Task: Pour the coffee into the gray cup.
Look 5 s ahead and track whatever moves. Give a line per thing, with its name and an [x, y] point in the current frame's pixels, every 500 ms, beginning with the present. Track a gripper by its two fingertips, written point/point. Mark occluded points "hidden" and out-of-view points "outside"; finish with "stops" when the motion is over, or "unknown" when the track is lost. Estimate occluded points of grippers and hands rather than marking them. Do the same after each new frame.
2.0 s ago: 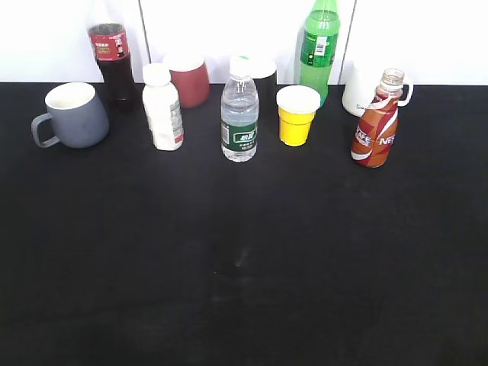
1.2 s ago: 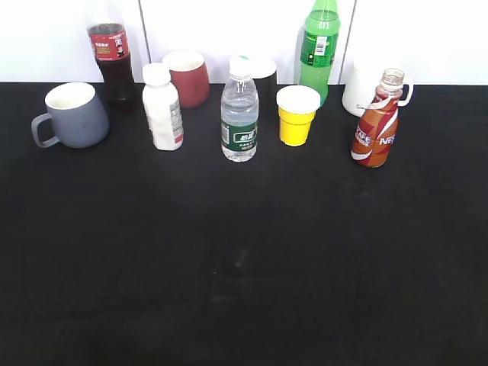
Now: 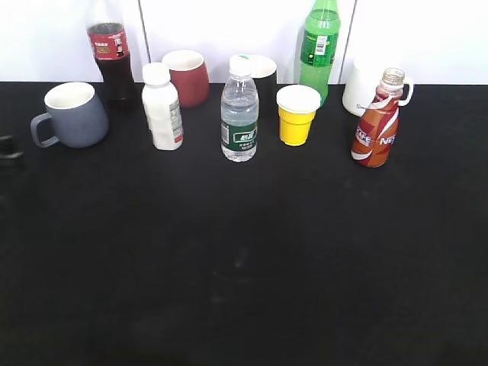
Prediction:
gray mug: [74, 115] [73, 114] [74, 113] [46, 81] [136, 113] [136, 114] [136, 111] [136, 108] [155, 142] [174, 162] [181, 167]
Nescafe coffee bottle: [377, 121] [377, 121] [377, 121] [377, 121] [377, 121] [377, 121] [379, 120] [392, 87] [315, 32] [257, 49] [238, 64]
robot's left gripper: outside/[8, 146] [1, 133]/[34, 130] [32, 122]/[41, 122] outside [95, 85]/[97, 86] [95, 86]/[98, 87] [95, 84]/[98, 85] [95, 83]/[97, 84] [118, 114]/[121, 115] [154, 125]/[156, 127] [154, 125]/[156, 127]
robot's right gripper: outside outside outside outside outside [385, 132]/[424, 128] [358, 133]/[397, 131] [356, 128]/[384, 127] [286, 36]/[317, 12] [242, 89]/[246, 47] [251, 68]/[247, 27]

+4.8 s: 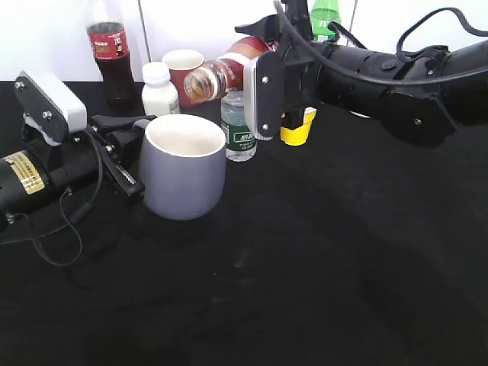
gray mug: [181, 166] [181, 167] [181, 168] [180, 159] [179, 150] [123, 114] [64, 97] [74, 111] [78, 121] stops
Nescafe coffee bottle: [238, 66] [238, 62] [239, 57] [246, 41] [253, 26] [257, 13] [263, 7] [264, 6] [265, 7] [316, 36] [371, 69]
robot's left gripper: [154, 125]/[156, 127] [154, 125]/[156, 127] [155, 126]/[157, 128] [155, 126]/[157, 128] [154, 118]/[156, 119] [93, 90]/[95, 91] [5, 89]/[7, 89] [41, 101]/[43, 101] [37, 115]/[53, 116] outside/[22, 124] [57, 97]/[82, 106]
robot's right gripper: [248, 73]/[246, 31] [251, 58]/[247, 16] [251, 55]/[247, 13] [251, 54]/[247, 12] [247, 55]/[252, 10] [231, 37]/[262, 13] [236, 31]/[268, 11] [237, 30]/[270, 11] [238, 31]/[270, 12] [241, 36]/[273, 23] [406, 61]/[440, 59]

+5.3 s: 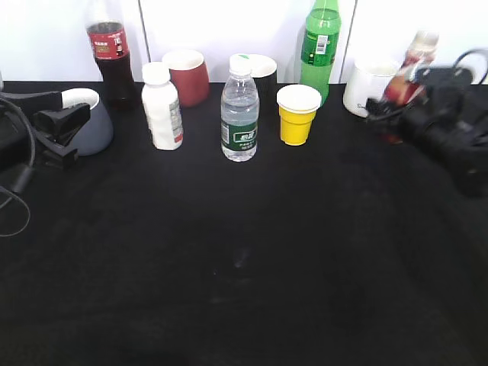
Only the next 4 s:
Nescafe coffee bottle: [406, 89] [398, 97] [391, 106] [387, 109] stops
robot's left gripper: [58, 101]/[82, 111] [58, 101]/[82, 111] [49, 174]/[73, 181] [21, 248]/[55, 257] outside stops
robot's right gripper: [375, 107]/[405, 105] [364, 127]/[401, 124] [421, 156]/[465, 156] [435, 161]/[479, 165] outside stops

